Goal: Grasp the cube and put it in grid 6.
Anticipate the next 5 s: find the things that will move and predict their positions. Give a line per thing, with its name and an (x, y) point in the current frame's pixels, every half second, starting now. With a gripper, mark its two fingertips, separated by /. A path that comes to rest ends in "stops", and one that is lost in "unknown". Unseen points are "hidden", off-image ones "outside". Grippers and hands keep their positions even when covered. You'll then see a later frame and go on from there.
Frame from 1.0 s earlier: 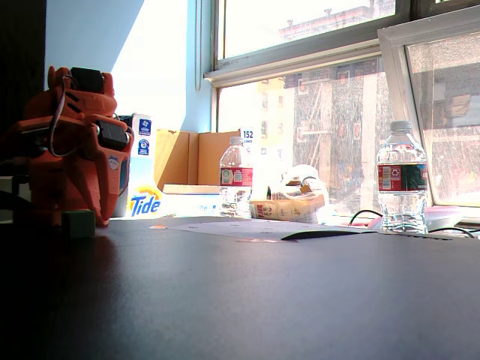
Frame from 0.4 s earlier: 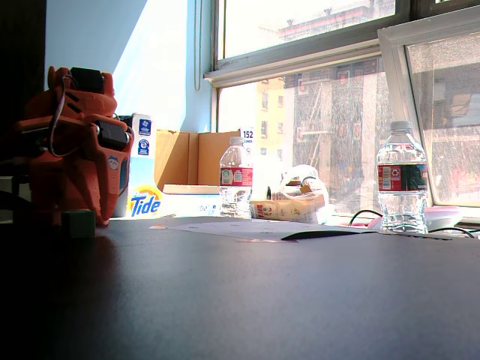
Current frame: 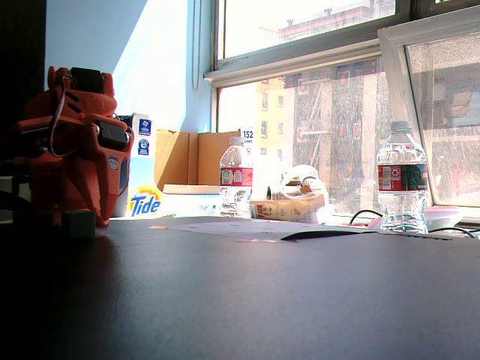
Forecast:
green cube: (79, 224) (79, 224) (79, 224) (79, 224) (79, 224) (79, 224) (79, 224) (77, 222) (93, 205) (156, 169) (211, 180)
orange robot gripper: (102, 224)/(106, 220) (101, 224)/(105, 220) (101, 224)/(104, 220) (102, 223)/(106, 219) (98, 199)/(116, 186) (86, 209)/(109, 192) (75, 220)/(95, 214) (67, 228)/(77, 228) (83, 216)/(94, 211) (142, 174)/(161, 173) (197, 186)/(223, 186)

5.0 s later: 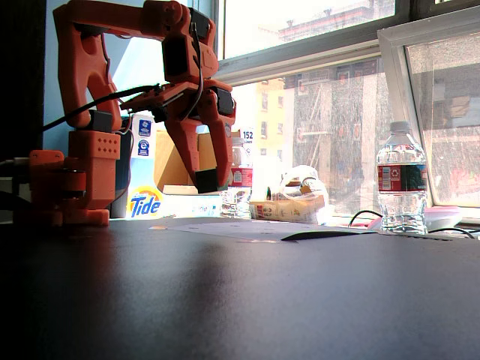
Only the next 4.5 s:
green cube: (211, 180) (223, 207) (226, 221) stops
orange robot gripper: (197, 186)/(223, 186) (209, 215)/(234, 213) (209, 217)/(262, 214) (172, 205)/(204, 201) (135, 192)/(147, 188) (119, 195)/(123, 190) (118, 208)/(122, 204) (119, 215)/(122, 211) (121, 214)/(124, 210) (123, 213)/(126, 208)

